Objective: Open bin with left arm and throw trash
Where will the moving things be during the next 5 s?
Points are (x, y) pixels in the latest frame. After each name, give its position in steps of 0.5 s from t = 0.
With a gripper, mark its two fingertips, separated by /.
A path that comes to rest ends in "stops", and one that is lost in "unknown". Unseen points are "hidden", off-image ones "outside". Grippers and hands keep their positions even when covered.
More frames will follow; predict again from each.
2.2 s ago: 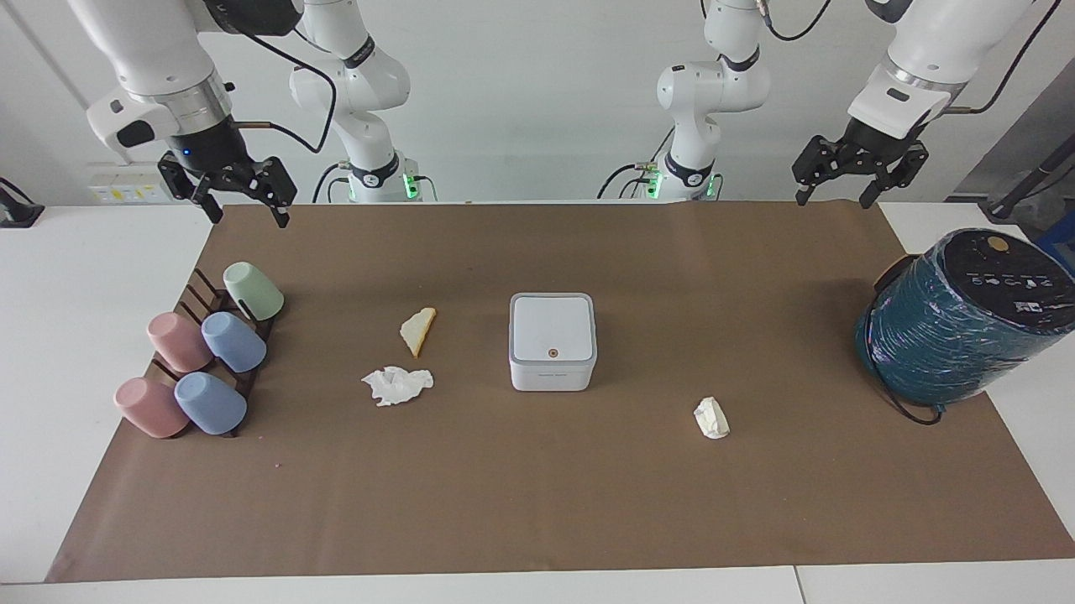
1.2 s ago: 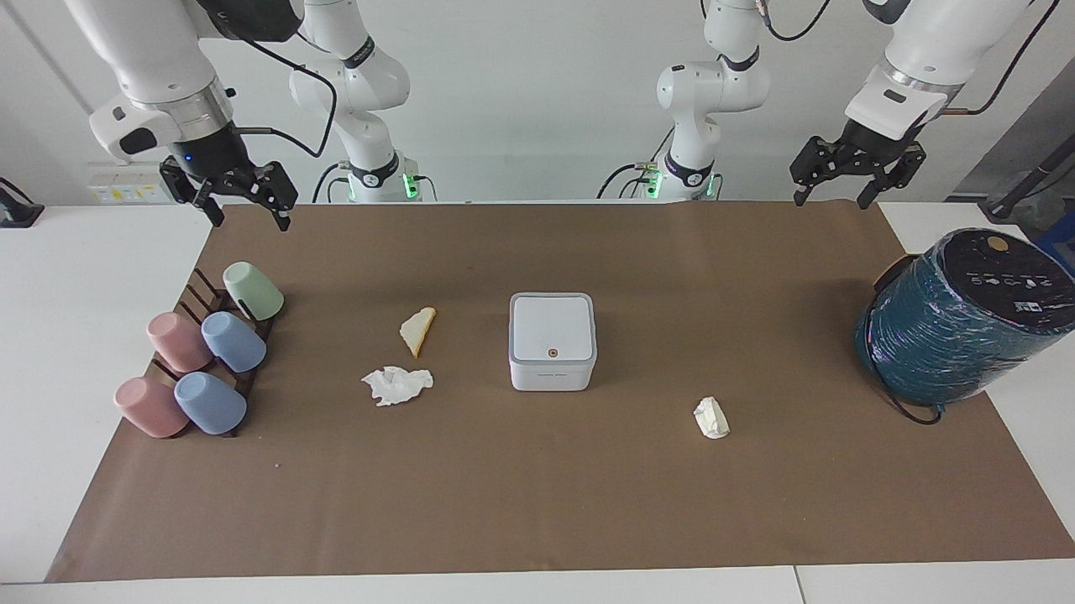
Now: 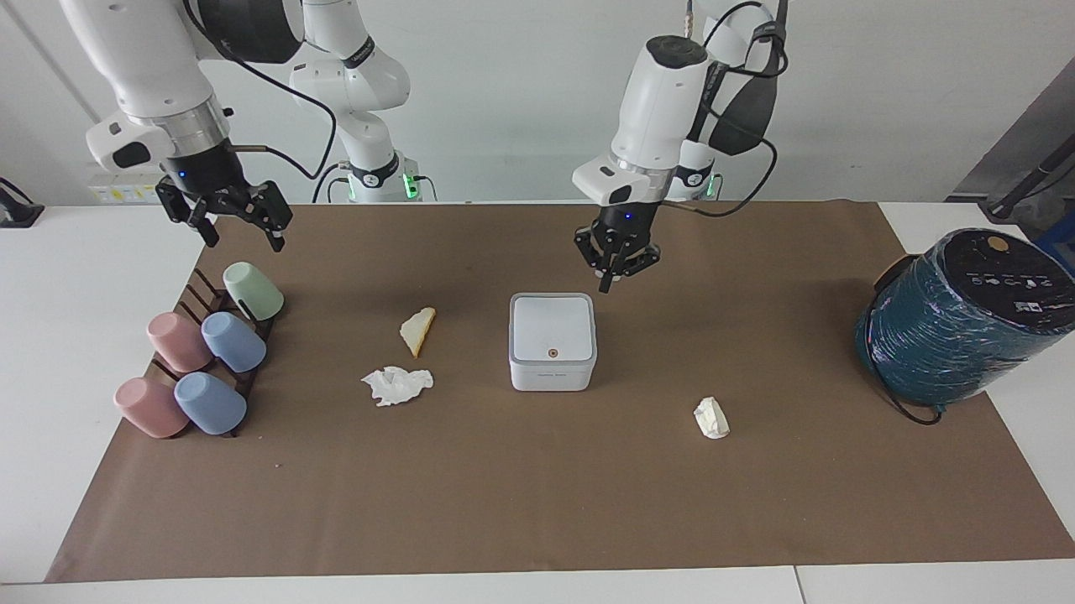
crumpled white tissue: (396, 386) (396, 386) (396, 386) (396, 385) (396, 382) (409, 376) (498, 351) (534, 345) stops
robot's left gripper: (603, 291)/(603, 291) (563, 334)/(564, 335) (557, 350)/(558, 350) (565, 329)/(566, 329) (607, 290)/(608, 290) (665, 320)/(677, 320) (664, 367)/(704, 368) (669, 408)/(712, 410) (683, 413)/(726, 414) (700, 422)/(724, 423) (705, 422)/(710, 422)
robot's right gripper: (216, 242)/(277, 247) (315, 335)/(371, 331) (370, 392)/(419, 379) (381, 403)/(423, 388) (398, 392)/(405, 390) (410, 383)/(415, 382) (513, 356)/(518, 357) (553, 341)/(562, 342) (533, 336)/(575, 339) (434, 339)/(487, 340) (387, 319)/(433, 325)

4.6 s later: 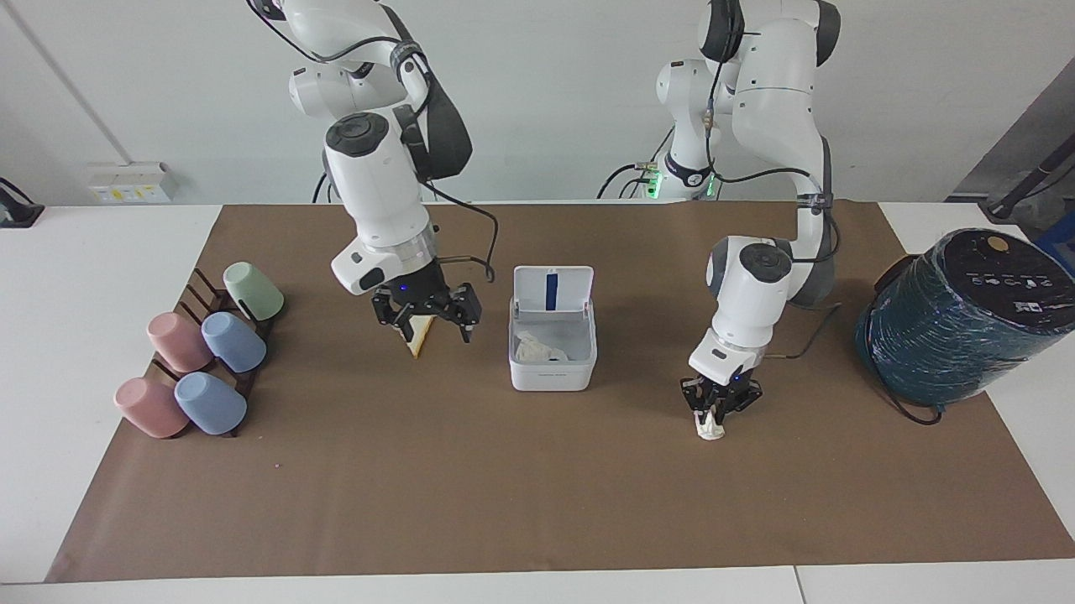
small white paper wad: (709, 419) (700, 413) (651, 352) (588, 315) (564, 326) (562, 338) stops
triangular bread piece: (417, 331) (417, 331) (417, 331) (417, 331) (419, 334) (418, 328) (464, 325) (513, 328) (537, 334) (549, 341) (553, 346)
robot's left gripper: (703, 423)/(718, 423) (706, 419)/(711, 419) (655, 345)/(661, 346) (570, 308)/(576, 309) (539, 296)/(577, 304) (586, 306)/(637, 311) (691, 298)/(744, 297) (758, 243)/(816, 244) (766, 225)/(826, 226) stops
robot's right gripper: (412, 339)/(465, 339) (389, 312)/(433, 321) (399, 315)/(434, 330) (407, 321)/(442, 337) (419, 328)/(433, 334) (421, 317)/(426, 319) (456, 309)/(462, 311) (532, 324)/(538, 324) (541, 324)/(546, 324) (525, 320)/(562, 322) (518, 319)/(567, 321)

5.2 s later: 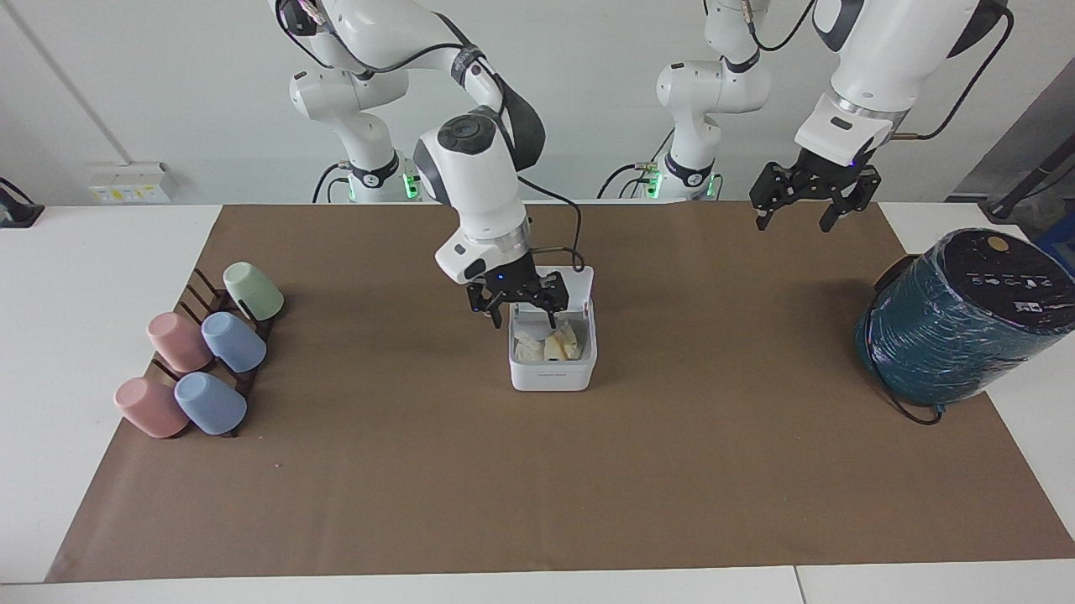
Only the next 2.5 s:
robot's right gripper: (503, 325)/(553, 325) (364, 332)/(422, 336) (246, 260)/(307, 269) (205, 211)/(265, 216) (218, 204)/(279, 207) (222, 203)/(283, 206)

